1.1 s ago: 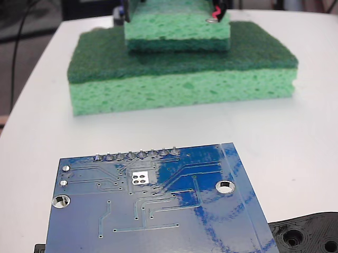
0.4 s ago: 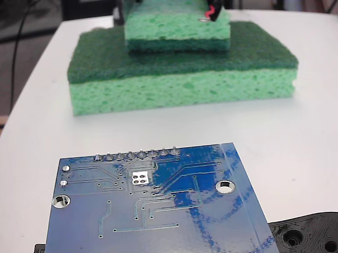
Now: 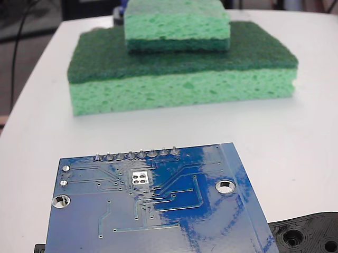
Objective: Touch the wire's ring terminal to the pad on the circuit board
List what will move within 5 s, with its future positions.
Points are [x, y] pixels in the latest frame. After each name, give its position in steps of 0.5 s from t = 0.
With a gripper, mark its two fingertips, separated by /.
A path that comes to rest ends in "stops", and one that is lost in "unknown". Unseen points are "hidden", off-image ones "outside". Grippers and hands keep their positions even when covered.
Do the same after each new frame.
red wire with ring terminal: hidden hidden hidden [171, 44] [160, 102] [133, 107] [145, 125] [149, 136] [149, 139] [150, 136] [164, 62]
black robot gripper: outside outside outside [40, 74]/[172, 41] [28, 125]/[157, 81] [13, 129]/[136, 85] [24, 143]/[146, 99] [27, 151]/[148, 108] [28, 154]/[149, 110] [29, 150]/[150, 107] [25, 93]/[161, 49]

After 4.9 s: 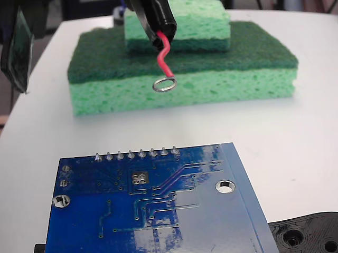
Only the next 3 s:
red wire with ring terminal: [164, 62] hidden hidden hidden hidden hidden [211, 17]
black robot gripper: [25, 93]/[161, 49] outside outside outside outside [131, 10]/[218, 9] [126, 22]/[216, 24]

